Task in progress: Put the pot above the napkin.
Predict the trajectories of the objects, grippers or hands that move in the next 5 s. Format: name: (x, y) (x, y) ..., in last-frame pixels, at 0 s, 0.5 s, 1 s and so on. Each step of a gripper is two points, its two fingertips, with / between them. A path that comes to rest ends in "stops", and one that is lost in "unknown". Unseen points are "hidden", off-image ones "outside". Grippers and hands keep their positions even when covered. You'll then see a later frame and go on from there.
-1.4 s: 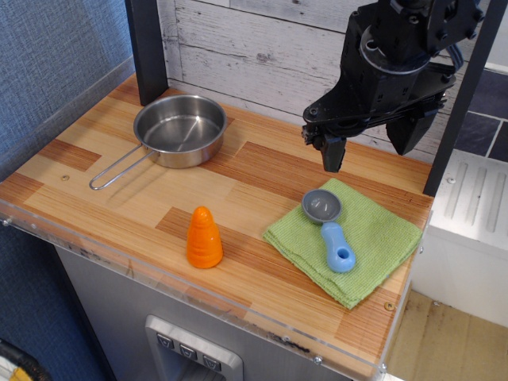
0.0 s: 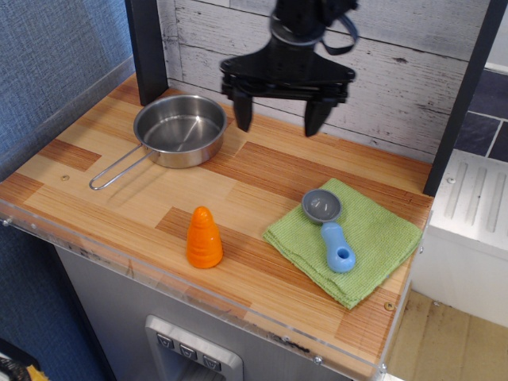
steel pot with wire handle: (177, 133) (177, 133) (174, 134) (167, 137) (160, 139) (153, 141) (145, 140) (168, 125) (229, 110) (272, 129) (290, 154)
black robot gripper: (245, 131)/(310, 136) (200, 126)/(262, 134) (176, 126)/(229, 135) (182, 134)/(220, 142) (188, 143)/(212, 149) (191, 148)/(203, 153) (184, 141)/(196, 146) (207, 125)/(219, 131) (266, 119)/(278, 125) (306, 144)/(317, 151) (318, 171)/(332, 183)

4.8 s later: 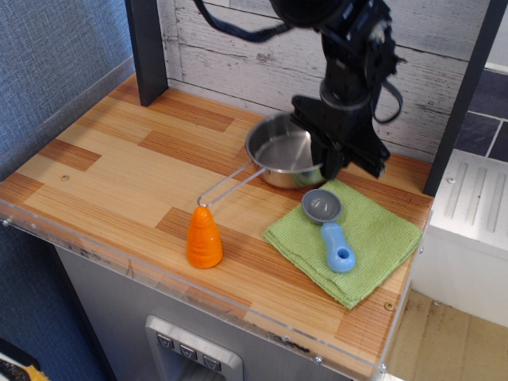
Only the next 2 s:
black robot gripper: (319, 169)/(329, 178) (316, 174)/(335, 190) (312, 164)/(351, 191) (314, 131)/(365, 163) (320, 86)/(375, 117)

